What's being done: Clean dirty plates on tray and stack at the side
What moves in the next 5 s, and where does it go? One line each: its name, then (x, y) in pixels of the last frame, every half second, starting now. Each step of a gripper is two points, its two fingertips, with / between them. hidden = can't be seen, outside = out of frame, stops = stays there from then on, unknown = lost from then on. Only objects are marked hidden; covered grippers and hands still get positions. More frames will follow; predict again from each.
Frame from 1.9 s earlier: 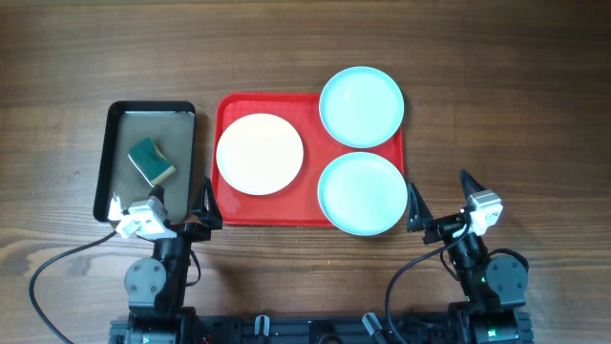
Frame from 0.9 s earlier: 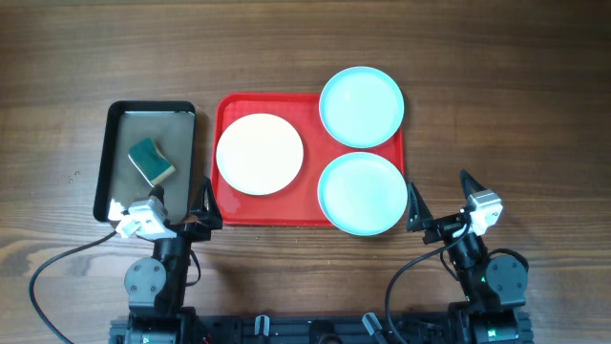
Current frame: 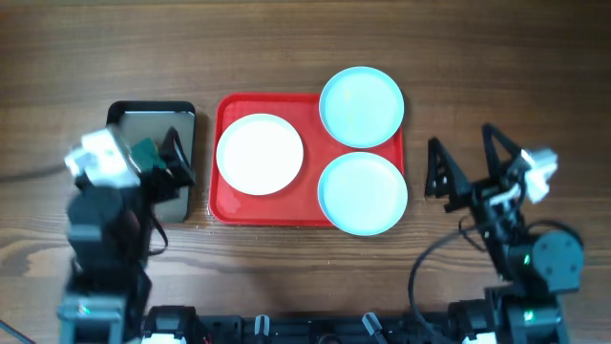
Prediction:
green and yellow sponge: (151, 161) (151, 161) (151, 161) (151, 161) (151, 161) (151, 161) (151, 161) (151, 161) (151, 161) (153, 162) (151, 137)
white plate: (260, 154) (260, 154) (260, 154) (260, 154) (259, 153) (256, 152) (255, 150) (254, 147) (254, 146) (253, 145) (250, 140)
robot's left gripper: (115, 147)/(172, 131) (121, 115)/(181, 99) (142, 125)/(196, 104) (102, 135)/(142, 103) (112, 144)/(149, 114) (110, 143)/(147, 113) (120, 160)/(145, 134) (141, 162)/(152, 151) (147, 165)/(155, 157) (153, 163)/(153, 163) (152, 129)/(152, 129)
robot's right gripper: (431, 135)/(482, 121) (384, 82)/(424, 80) (338, 94)/(371, 97) (301, 145)/(321, 144) (296, 134)/(308, 133) (296, 143)/(299, 143) (295, 145)/(295, 145) (295, 145)/(295, 145) (295, 145)/(295, 145) (295, 145)/(295, 145) (291, 141)/(291, 141)

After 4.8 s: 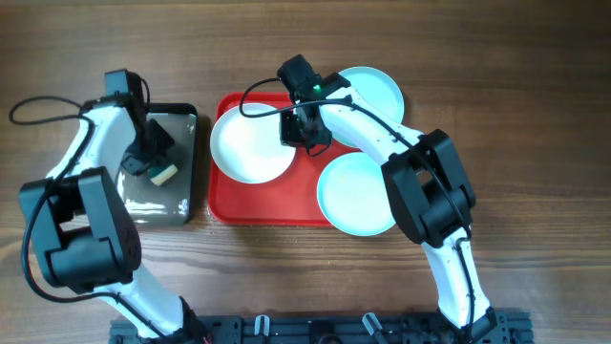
green and yellow sponge: (155, 162) (181, 136) (231, 135) (239, 140) (232, 136) (268, 141) (254, 141) (269, 147) (249, 144) (277, 132) (260, 139)
white plate: (253, 143) (254, 143) (260, 148) (255, 144) (250, 141) (250, 141) (252, 143) (267, 143) stops
robot's left gripper: (155, 160)/(155, 160) (195, 114)/(195, 114) (232, 130)/(232, 130) (244, 139)/(244, 139) (230, 134)/(230, 134) (268, 145)/(268, 145) (258, 132)/(258, 132) (264, 158)/(264, 158) (243, 133)/(243, 133) (284, 140)/(284, 140) (238, 142)/(238, 142)
robot's right gripper: (294, 143)/(294, 143) (291, 141)/(292, 141) (300, 150)/(300, 150) (293, 144)/(294, 144) (290, 144)/(290, 144) (290, 144)/(290, 145) (291, 145)/(291, 145) (311, 144)/(311, 144) stops

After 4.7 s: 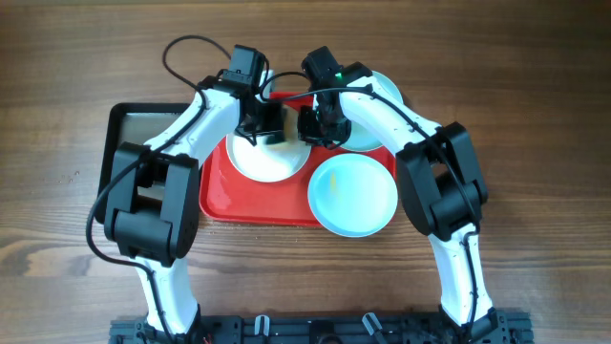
green and yellow sponge: (277, 128) (249, 146) (258, 134) (261, 136) (270, 145) (236, 146) (280, 145) (241, 141) (241, 118) (227, 115) (214, 112)
white plate: (268, 142) (266, 142) (260, 145) (255, 149) (254, 150) (253, 153) (255, 148) (254, 151) (259, 153) (271, 135) (283, 117)
robot's left gripper: (277, 126)/(277, 126) (249, 147)/(250, 147) (289, 126)/(289, 126) (233, 132)/(233, 132) (284, 147)/(284, 147) (229, 146)/(230, 146) (281, 144)/(282, 144) (233, 143)/(234, 143) (240, 114)/(240, 114) (210, 93)/(210, 93) (212, 105)/(212, 105)
robot's right gripper: (309, 143)/(310, 143) (304, 144)/(305, 144) (297, 146)/(297, 146) (293, 149)/(293, 150) (293, 151)/(293, 151) (293, 151)/(293, 151) (294, 150)/(295, 150) (294, 150)/(294, 150) (299, 155)/(299, 155) (331, 111)/(331, 111) (329, 108)/(330, 108)

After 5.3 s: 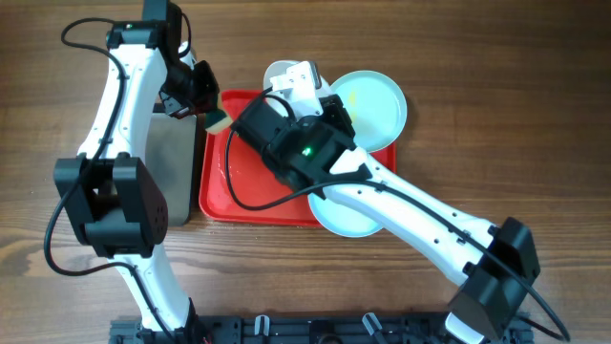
green and yellow sponge: (215, 114) (225, 110) (226, 111) (226, 112) (227, 111) (227, 109) (228, 108) (233, 109) stops
white plate: (298, 101) (300, 85) (300, 107) (380, 104) (460, 118) (464, 147) stops
light blue plate: (352, 195) (352, 195) (352, 195) (352, 195) (352, 195) (352, 195) (352, 195) (352, 195) (348, 193) (318, 177) (287, 165)
robot's left gripper: (213, 108)/(213, 108) (226, 105)/(227, 105) (226, 105)/(226, 105) (225, 105)/(225, 105) (225, 103)/(225, 103) (225, 101)/(226, 101) (226, 100)/(226, 100) (232, 101)/(233, 101) stops
robot's right gripper: (337, 97)/(337, 97) (330, 88)/(331, 88) (318, 105)/(318, 105) (406, 101)/(406, 101) (519, 142)/(520, 143) (472, 169)/(480, 176) (426, 154)/(438, 159) (389, 187)/(401, 188) (396, 193)/(402, 193) (375, 200)/(376, 200) (325, 161)/(326, 161)

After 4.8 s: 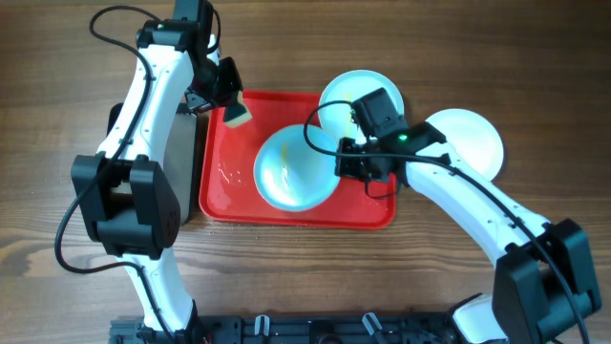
green and yellow sponge: (234, 109) (235, 108) (236, 114) (240, 146) (270, 155) (246, 162) (245, 132) (279, 147) (243, 143) (258, 139) (273, 135)
light blue plate: (298, 167) (265, 161) (264, 159) (260, 153) (261, 154) (252, 154) (257, 140) (257, 143) (252, 155) (254, 150) (256, 145)
robot's left gripper: (233, 100)/(233, 100) (233, 99)/(233, 99) (233, 102)/(233, 102) (243, 145)/(243, 145) (276, 154)/(276, 154) (245, 164)/(245, 164) (248, 124)/(249, 124) (286, 144)/(286, 144) (234, 143)/(234, 143) (270, 180)/(270, 180) (281, 135)/(281, 135)
robot's right gripper: (340, 165)/(340, 165) (299, 158)/(311, 160) (304, 156)/(304, 156) (302, 154)/(302, 154) (302, 155)/(302, 155) (295, 156)/(296, 156) (298, 152)/(298, 152) stops

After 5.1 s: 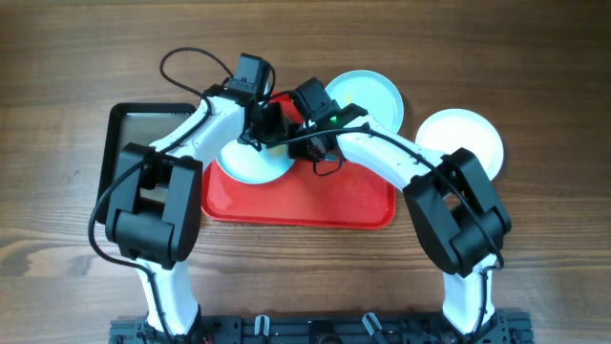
green and yellow sponge: (276, 134) (255, 135) (253, 144) (255, 155) (255, 157) (246, 127) (260, 136) (240, 134) (212, 112) (201, 109) (208, 111)
light blue plate: (256, 144) (251, 147) (249, 147) (248, 148) (247, 147) (248, 141) (248, 141) (248, 140) (243, 143) (263, 151) (304, 109)
robot's left gripper: (272, 130)/(272, 130) (245, 131)/(245, 131) (260, 168)/(260, 168) (220, 150)/(220, 150) (271, 162)/(271, 162) (237, 123)/(237, 123) (269, 168)/(269, 168) (231, 132)/(231, 132) (207, 109)/(207, 109) (197, 102)/(197, 102) (207, 103)/(207, 103)
robot's right gripper: (298, 150)/(298, 151) (290, 151)/(291, 151) (289, 151)/(289, 151) (288, 151)/(289, 151) (287, 152)/(288, 152) (286, 150)/(287, 150) (286, 153)/(287, 153) (286, 151)/(286, 151) (283, 155)/(284, 155) (307, 155)/(307, 155) (362, 111)/(363, 111)

